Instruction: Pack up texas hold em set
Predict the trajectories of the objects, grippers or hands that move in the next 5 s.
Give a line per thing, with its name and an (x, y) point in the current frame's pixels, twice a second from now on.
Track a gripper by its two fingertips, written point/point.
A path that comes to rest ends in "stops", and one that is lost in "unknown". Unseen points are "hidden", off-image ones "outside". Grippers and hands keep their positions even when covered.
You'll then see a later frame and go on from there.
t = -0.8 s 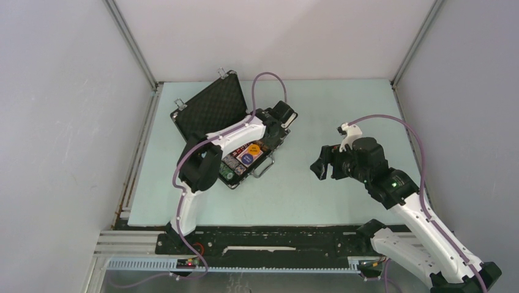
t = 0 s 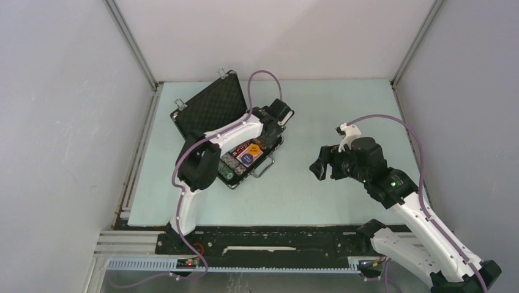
black poker set case: (227, 130) (227, 130) (227, 130) (227, 130) (227, 130) (232, 136) (239, 145) stops
robot's left gripper: (259, 138)/(267, 144) (261, 138)/(271, 144) (246, 128)/(265, 134) (181, 90)/(206, 86) (198, 86)/(218, 86) (212, 99)/(226, 102) (237, 122)/(250, 127) (253, 142)/(270, 146) (252, 148)/(261, 148) stops
robot's right gripper: (311, 167)/(330, 163) (310, 167)/(329, 163) (311, 167)/(330, 163) (309, 167)/(328, 163) (309, 168)/(327, 163) (305, 165)/(324, 163) (309, 144)/(327, 154) (300, 141)/(316, 149) (282, 139)/(289, 144) (281, 146)/(284, 148) (283, 148)/(287, 150)

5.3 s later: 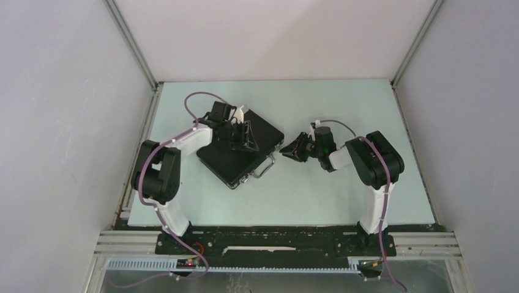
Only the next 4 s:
robot's left gripper: (252, 151)/(258, 150) (252, 151)/(258, 150) (245, 157)/(251, 155) (245, 157)/(251, 155) (245, 157)/(251, 156) (244, 158)/(250, 156) (231, 147)/(248, 150) (193, 116)/(216, 127) (119, 132)/(150, 139)
robot's right gripper: (280, 150)/(283, 153) (269, 156)/(277, 162) (245, 179)/(255, 182) (245, 181)/(250, 182) (246, 183)/(251, 185) (244, 183)/(247, 184) (272, 164)/(288, 163) (345, 150)/(368, 148) (360, 151)/(385, 146)

